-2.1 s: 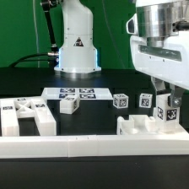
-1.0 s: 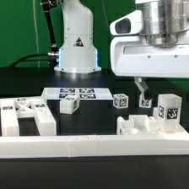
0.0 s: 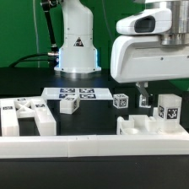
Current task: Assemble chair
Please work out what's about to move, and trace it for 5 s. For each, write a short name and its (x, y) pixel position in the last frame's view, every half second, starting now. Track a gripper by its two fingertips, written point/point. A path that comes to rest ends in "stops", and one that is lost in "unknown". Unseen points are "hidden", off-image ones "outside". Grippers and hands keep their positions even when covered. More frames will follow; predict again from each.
gripper: (151, 104)/(185, 101) (160, 103)/(176, 102) (159, 103)/(176, 103) (160, 102)/(175, 105) (161, 102)/(171, 106) (155, 99)/(185, 105) (151, 102)/(187, 104) (153, 104)/(187, 102) (158, 105)/(182, 102) (162, 104)/(178, 103) (160, 103)/(177, 105)

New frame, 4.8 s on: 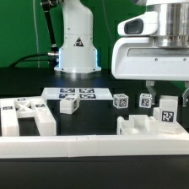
gripper: (161, 104)/(177, 104) (161, 103)/(175, 105) (163, 102)/(174, 106) (160, 101)/(178, 107) (155, 101)/outside (154, 104)/outside (152, 107)/(186, 103) (160, 106)/(177, 104) (161, 105)/(177, 105) (160, 104)/(175, 106) (164, 103)/(174, 107)

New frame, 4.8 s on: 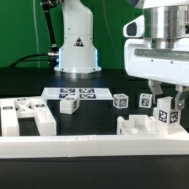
gripper: (162, 104)/(175, 107) (166, 103)/(173, 107) (159, 101)/(185, 108) (155, 103)/outside (152, 105)/(187, 104) (160, 105)/(178, 104) (160, 104)/(176, 105) (161, 103)/(175, 106) (165, 103)/(173, 106) (163, 101)/(176, 108) (158, 101)/(187, 107)

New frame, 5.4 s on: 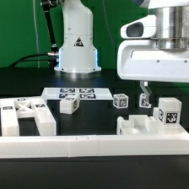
white chair leg: (169, 118) (169, 118) (168, 118) (166, 117) (160, 117) stops
white chair seat: (146, 129) (146, 129) (146, 129) (145, 128) (141, 128) stops
gripper: (156, 103)/outside (152, 106)/(187, 105) (155, 106)/(182, 105) (157, 105)/(174, 106) (152, 104)/(170, 105) (127, 82)/(162, 83) (126, 83)/(161, 85) (92, 80)/(124, 81) (85, 82)/(117, 83) (51, 84)/(80, 86) (44, 88)/(72, 89)

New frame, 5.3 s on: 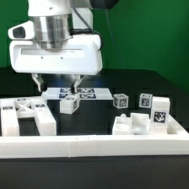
white chair leg: (70, 104) (70, 104) (70, 104) (70, 104) (70, 104) (70, 104) (69, 104) (70, 102) (79, 81) (86, 75) (91, 72)
gripper: (45, 91)/(71, 92) (46, 92)/(72, 94) (52, 92)/(77, 93) (50, 96)/(75, 98) (54, 99)/(79, 100) (54, 102)/(78, 104) (58, 104)/(74, 106) (61, 104)/(72, 105) (71, 82)/(83, 83) (74, 78)/(87, 79) (81, 67)/(96, 67)

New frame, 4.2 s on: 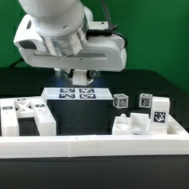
white chair leg: (83, 77) (88, 74) (94, 71) (101, 71) (106, 78) (111, 84) (117, 88) (121, 92) (122, 96) (123, 101) (124, 106)
gripper: (75, 76)/(88, 77) (75, 74)/(88, 75) (82, 68)/(97, 68) (92, 63)/(108, 62) (100, 69)/(116, 69) (100, 72)/(117, 72) (106, 75)/(122, 75) (112, 79)/(129, 79) (115, 81)/(132, 81) (115, 88)/(131, 88) (116, 92)/(132, 93)

